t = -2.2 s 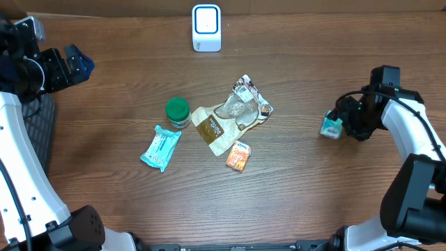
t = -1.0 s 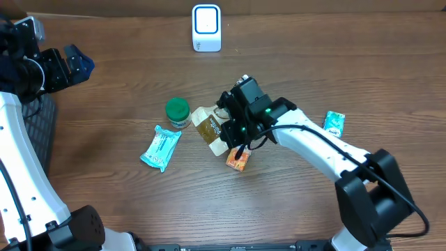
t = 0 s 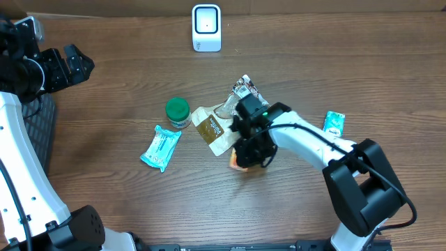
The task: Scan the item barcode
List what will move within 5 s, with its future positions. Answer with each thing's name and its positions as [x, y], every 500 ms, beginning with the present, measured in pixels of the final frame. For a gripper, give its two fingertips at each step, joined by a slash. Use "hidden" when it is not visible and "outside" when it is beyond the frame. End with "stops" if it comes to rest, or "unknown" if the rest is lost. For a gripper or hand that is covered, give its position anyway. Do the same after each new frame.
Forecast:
small orange tissue pack: [241, 158] [256, 150] [256, 150] [256, 150] [255, 153] [254, 153] [252, 151] [251, 148] stops
robot's right gripper: [242, 164]/[242, 164] [263, 141]/[264, 141] [264, 119]/[264, 119] [257, 135]/[257, 135] [250, 160]/[250, 160] [256, 168]/[256, 168] [268, 157]/[268, 157] [264, 137]/[264, 137] [257, 134]/[278, 131] [255, 141]/[278, 138] [254, 148]/[274, 148]

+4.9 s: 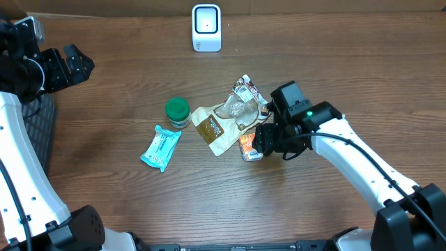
small orange tissue pack: [250, 147] [250, 147] [250, 147] [250, 147] [250, 147] [250, 149] [252, 135] [256, 96] [272, 82] [276, 78] [244, 90]
robot's right gripper: [254, 147]/[276, 146] [255, 152]/[272, 153] [257, 152]/[269, 154] [255, 152]/[267, 154] [254, 152]/[265, 153] [256, 155]/[262, 156] [259, 155]/[259, 155] [261, 108]/[261, 108] [285, 93]/[285, 93] [281, 91]/[281, 91] [246, 116]/[246, 116]

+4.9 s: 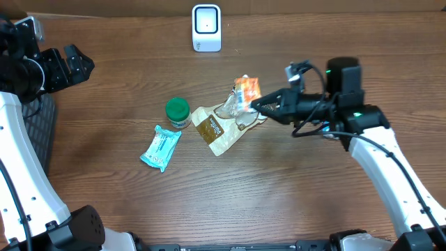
small orange tissue pack: [247, 94] [231, 73] hidden hidden hidden hidden hidden [284, 82] [320, 113] [315, 123] [314, 125]
robot's right gripper: [250, 110]/[250, 110] [239, 85]/[239, 85] [222, 8]/[222, 8] [219, 21]/[219, 21] [219, 20]/[219, 20] [222, 18]/[222, 18] [238, 48]/[238, 48] [306, 96]/[306, 96] [323, 119]/[328, 121] [306, 115]/[319, 120] [257, 115]/[270, 117]

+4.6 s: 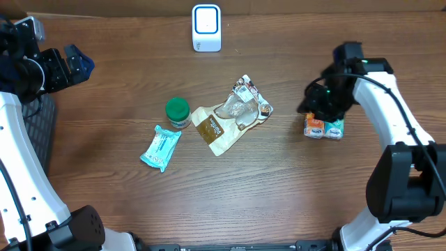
beige and brown snack pouch: [232, 116] [232, 116] [231, 115] [230, 114] [230, 114] [229, 113] [229, 113] [229, 113] [232, 119] [236, 125] [241, 133]
robot's right gripper: [297, 111]/[310, 116] [254, 120]/[267, 121] [242, 132]/[253, 134] [245, 123]/[254, 126] [247, 113]/[247, 113] [253, 126]/[253, 126] [239, 121]/[250, 121] [237, 124]/[253, 126] [238, 113]/[238, 113] [254, 132]/[254, 132] [255, 130]/[269, 128]

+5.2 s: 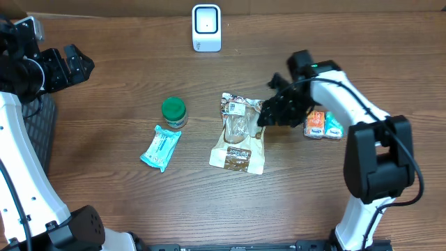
beige and brown snack pouch: [240, 133] [240, 133] [205, 135] [200, 135] [197, 137] [231, 137] [223, 109] [225, 95] [235, 89] [244, 84] hidden
robot's right gripper: [262, 123]/[278, 122] [255, 131]/[268, 134] [217, 143]/[221, 143] [209, 138]/[216, 138] [209, 141]/[210, 141] [240, 138]/[240, 138] [228, 108]/[228, 108] [254, 90]/[254, 90] [255, 93]/[255, 93] [255, 93]/[255, 93] [234, 93]/[234, 93]

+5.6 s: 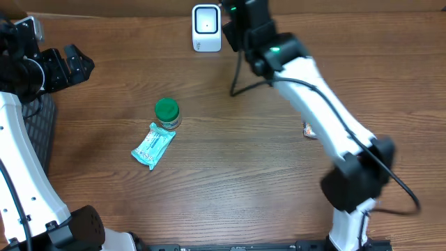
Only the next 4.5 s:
beige and brown snack pouch: hidden [243, 20] [235, 20] [231, 18] [232, 20] [244, 29] [297, 57] [322, 80] [329, 100] [333, 112]
robot's right gripper: [240, 16]/[240, 16] [246, 18]/[246, 18] [239, 22]/[239, 22] [237, 20]/[237, 20] [238, 20]/[238, 20] [243, 23]/[243, 23] [298, 65]/[298, 65] [345, 84]/[345, 84] [348, 101]/[355, 110] [335, 90]/[345, 100]

